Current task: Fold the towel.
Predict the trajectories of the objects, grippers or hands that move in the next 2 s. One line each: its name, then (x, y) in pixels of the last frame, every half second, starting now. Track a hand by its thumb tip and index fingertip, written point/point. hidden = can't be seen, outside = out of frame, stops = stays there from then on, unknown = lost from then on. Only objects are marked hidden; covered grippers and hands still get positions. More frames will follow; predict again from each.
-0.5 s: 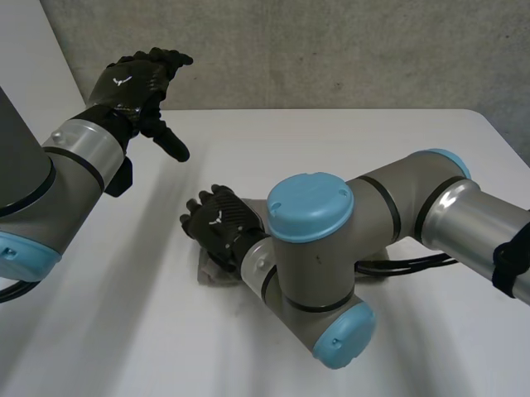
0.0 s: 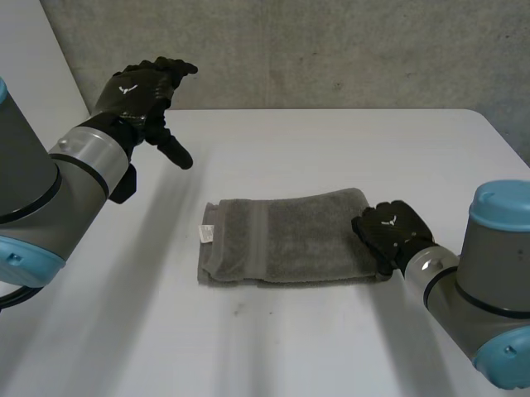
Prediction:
gray towel: (292, 238) (267, 232) (253, 241) stops
left hand: (188, 165)/(195, 70) (188, 163)/(195, 67) (198, 194)/(208, 109) (221, 270)/(232, 200) (132, 156)/(138, 55)
right hand: (385, 272)/(354, 222) (296, 243)/(257, 189) (277, 243)/(241, 184) (298, 270)/(276, 202) (426, 122)/(426, 27)

